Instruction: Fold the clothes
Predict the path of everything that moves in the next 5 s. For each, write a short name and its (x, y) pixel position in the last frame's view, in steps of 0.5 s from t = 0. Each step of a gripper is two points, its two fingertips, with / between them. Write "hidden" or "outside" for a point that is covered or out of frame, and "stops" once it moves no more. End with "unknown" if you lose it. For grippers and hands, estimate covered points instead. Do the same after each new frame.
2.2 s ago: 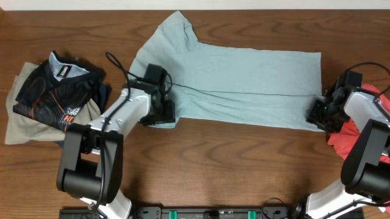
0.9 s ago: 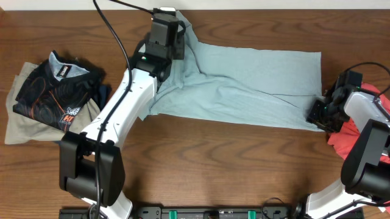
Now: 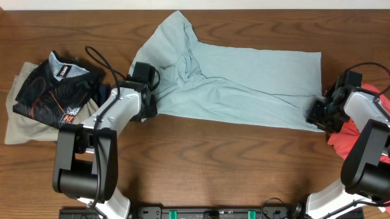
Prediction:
light blue T-shirt: (224, 82) (222, 86) (219, 91) stops
robot's left gripper: (134, 113)/(146, 111) (127, 116)/(128, 116) (108, 127)/(121, 123) (108, 115)/(122, 111) (143, 123)/(151, 121) (121, 114)/(129, 111) (110, 115)/(118, 112) (119, 97)/(128, 94) (141, 109)/(149, 107) stops
robot's right gripper: (308, 121)/(318, 127) (309, 123)/(319, 128) (311, 125)/(321, 130) (314, 127)/(324, 133) (314, 128)/(324, 133) (314, 128)/(324, 133) (314, 128)/(324, 133) (316, 109)/(329, 116) (312, 109)/(324, 115) (314, 111)/(320, 114) (316, 105)/(316, 105)

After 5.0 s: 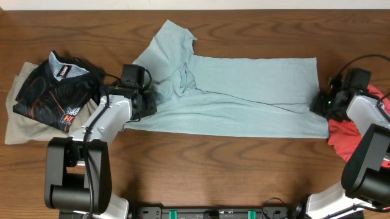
light blue T-shirt: (220, 92) (220, 92) (220, 92) (220, 91) (220, 91) (221, 91) (221, 91) (222, 98) (222, 106) stops
robot's left gripper: (141, 110)/(149, 108) (141, 110)/(149, 108) (141, 110)/(149, 108) (141, 110)/(149, 108) (141, 110)/(149, 108) (141, 110)/(149, 108) (137, 111)/(146, 109) (135, 131)/(144, 129) (131, 142)/(140, 139) (126, 77)/(147, 74) (140, 50)/(160, 51)
robot's right gripper: (316, 105)/(316, 105) (309, 101)/(315, 105) (311, 110)/(319, 115) (316, 109)/(321, 112) (319, 103)/(319, 103) (312, 93)/(319, 98) (311, 113)/(317, 116) (316, 132)/(316, 132) (321, 137)/(323, 138) (303, 98)/(327, 110) (296, 102)/(317, 114)

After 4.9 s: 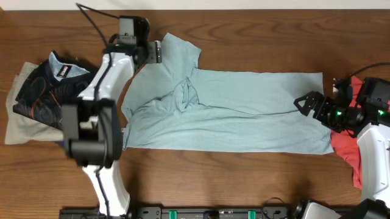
light blue T-shirt: (222, 106) (222, 106) (222, 107) (222, 108) (222, 108) (222, 113) (222, 118) (222, 124) (223, 127) stops
robot's left gripper: (137, 49)/(158, 50) (150, 57)/(165, 58) (162, 62)/(163, 62) (161, 69)/(162, 69) (161, 71)/(162, 70) (161, 71)/(162, 71) (152, 65)/(153, 65) (143, 90)/(144, 90) (138, 107)/(139, 107) (138, 134)/(147, 131) (140, 131)/(151, 128)
robot's right gripper: (296, 101)/(317, 114) (297, 101)/(319, 113) (304, 96)/(320, 104) (309, 78)/(329, 85) (304, 72)/(322, 79) (315, 78)/(315, 78) (320, 88)/(320, 88) (326, 106)/(326, 107) (331, 116)/(332, 117) (332, 124)/(336, 126) (327, 124)/(337, 128)

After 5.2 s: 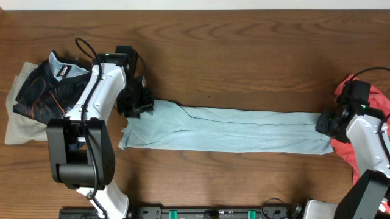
light blue T-shirt: (224, 129) (224, 129) (224, 129) (224, 129) (224, 129) (224, 129) (224, 129) (224, 129) (225, 129) (233, 127) (225, 127)
robot's left gripper: (141, 117)/(152, 114) (155, 109)/(167, 107) (158, 117)/(170, 116) stops
robot's right gripper: (323, 127)/(336, 132) (320, 127)/(336, 134) (315, 125)/(325, 130) (334, 131)/(335, 131) (339, 132)/(340, 133) (346, 130)/(350, 133) (337, 115)/(349, 125) (316, 127)/(330, 134) (317, 128)/(328, 133) (335, 121)/(335, 121) (307, 109)/(307, 109)

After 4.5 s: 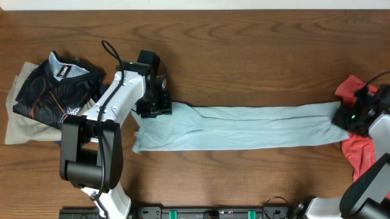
light blue T-shirt: (234, 127) (224, 127) (214, 127) stops
robot's right gripper: (337, 119)/(337, 119) (303, 109)/(303, 109) (262, 113)/(262, 113) (236, 116)/(242, 116) (235, 118)/(242, 117) (248, 114)/(259, 113) (244, 117)/(253, 116) (241, 128)/(241, 128) (230, 138)/(230, 138) (233, 132)/(239, 130) (235, 130)/(243, 129)

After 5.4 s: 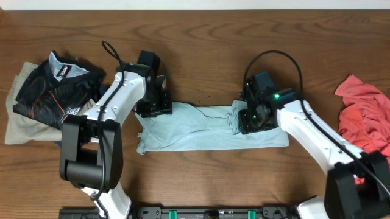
light blue T-shirt: (211, 127) (211, 127) (210, 128) (211, 128) (211, 128) (211, 128) (204, 127) (187, 120) (204, 125) (214, 129) (214, 130)
robot's left gripper: (158, 115)/(172, 113) (158, 115)/(172, 113) (158, 114)/(172, 113) (156, 116)/(170, 114) (136, 119)/(155, 117) (141, 129)/(158, 126) (152, 126)/(153, 125) (132, 97)/(133, 97) (199, 114)/(199, 114) (224, 122)/(225, 122) (235, 122)/(243, 124)
robot's right gripper: (239, 127)/(252, 125) (240, 134)/(240, 134) (231, 137)/(231, 137) (231, 135)/(243, 132) (235, 132)/(251, 129) (236, 132)/(251, 129) (247, 127)/(263, 126) (270, 117)/(289, 119) stops

